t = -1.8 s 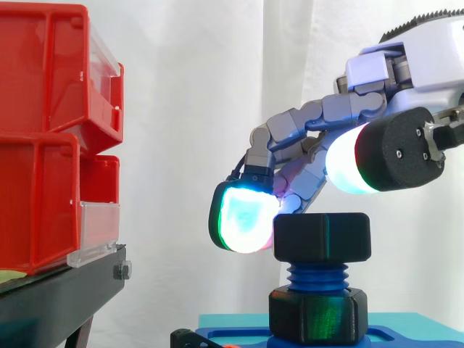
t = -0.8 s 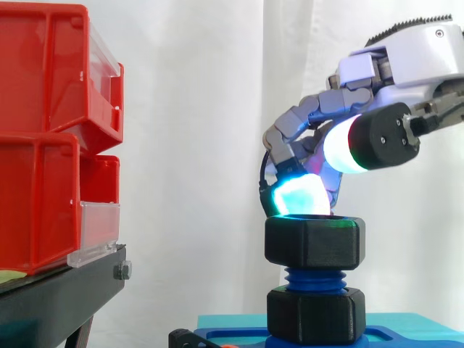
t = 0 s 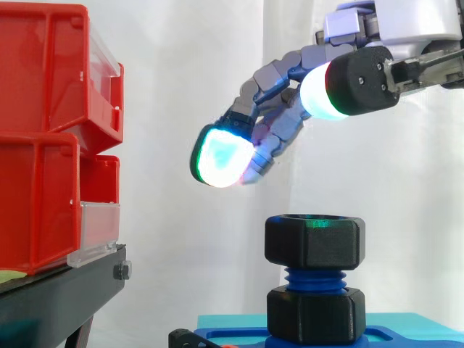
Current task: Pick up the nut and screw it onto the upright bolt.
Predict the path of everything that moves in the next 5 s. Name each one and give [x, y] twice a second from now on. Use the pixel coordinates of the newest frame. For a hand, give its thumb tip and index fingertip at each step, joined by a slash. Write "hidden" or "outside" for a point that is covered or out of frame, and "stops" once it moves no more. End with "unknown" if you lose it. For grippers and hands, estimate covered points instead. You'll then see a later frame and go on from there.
robot hand: [304, 94]/[216, 183] [311, 88]/[218, 188] [317, 92]/[223, 198] [322, 99]/[234, 206] [327, 114]/[256, 218] [333, 131]/[280, 231] [335, 135]/[304, 229] [326, 95]/[309, 186] [317, 89]/[241, 201] [314, 83]/[200, 188] [321, 89]/[208, 197]

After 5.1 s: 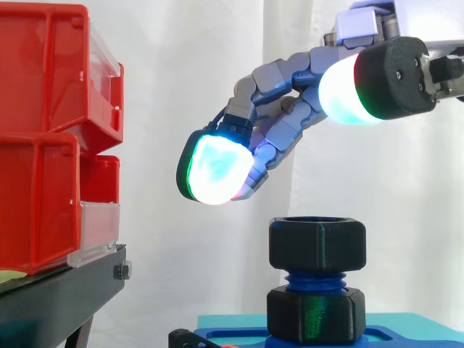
robot hand: [323, 91]/[211, 200] [331, 107]/[220, 213] [338, 122]/[235, 225] [345, 138]/[251, 236] [352, 154]/[267, 247] [345, 133]/[329, 221] [333, 97]/[296, 194] [330, 96]/[239, 191] [332, 105]/[208, 198] [338, 116]/[216, 210] [345, 126]/[224, 222]

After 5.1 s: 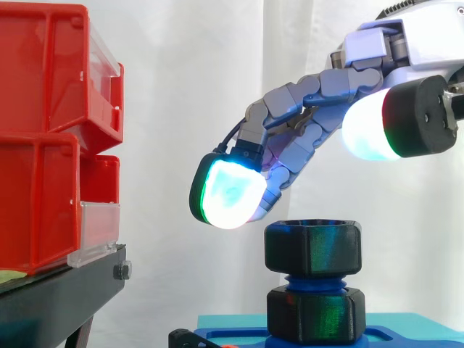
robot hand: [346, 128]/[225, 225] [349, 144]/[241, 236] [352, 159]/[256, 248] [347, 139]/[270, 222] [339, 110]/[283, 187] [329, 112]/[258, 186] [323, 129]/[231, 203] [327, 140]/[238, 215] [332, 152]/[248, 228] [336, 163]/[260, 237] [338, 169]/[279, 240]

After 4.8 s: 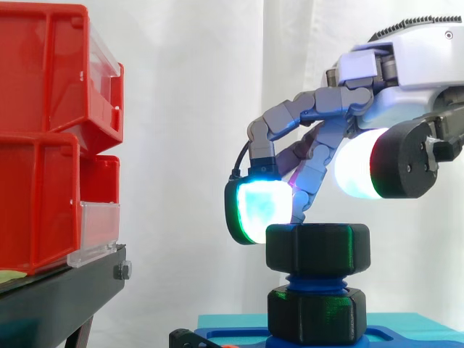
robot hand: [339, 166]/[266, 240] [337, 173]/[298, 240] [336, 180]/[331, 240] [323, 146]/[258, 225] [326, 149]/[220, 223] [332, 160]/[202, 230] [333, 166]/[207, 236] [340, 181]/[222, 251] [344, 193]/[241, 261] [346, 200]/[268, 267] [340, 177]/[307, 244]

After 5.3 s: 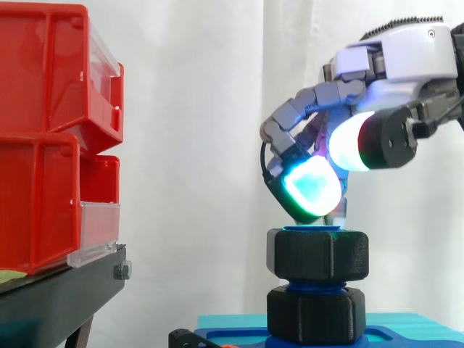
robot hand: [333, 146]/[328, 210] [320, 112]/[242, 193] [324, 106]/[216, 189] [332, 124]/[204, 203] [338, 120]/[205, 211] [343, 118]/[211, 216] [350, 130]/[217, 228] [361, 156]/[229, 251] [361, 173]/[249, 263] [358, 180]/[280, 266] [354, 176]/[316, 259]

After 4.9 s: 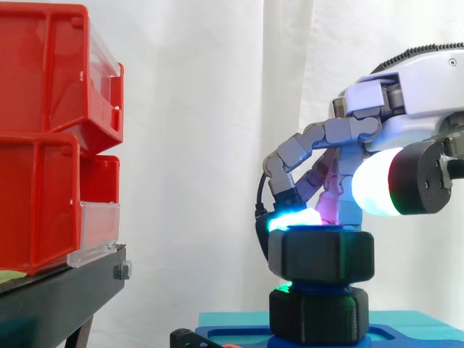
robot hand: [356, 184]/[309, 268] [347, 146]/[344, 223] [333, 121]/[289, 212] [334, 111]/[227, 204] [343, 122]/[213, 215] [349, 147]/[226, 236] [348, 158]/[243, 244] [348, 170]/[259, 252] [346, 179]/[296, 260] [334, 153]/[334, 225] [318, 104]/[282, 191]

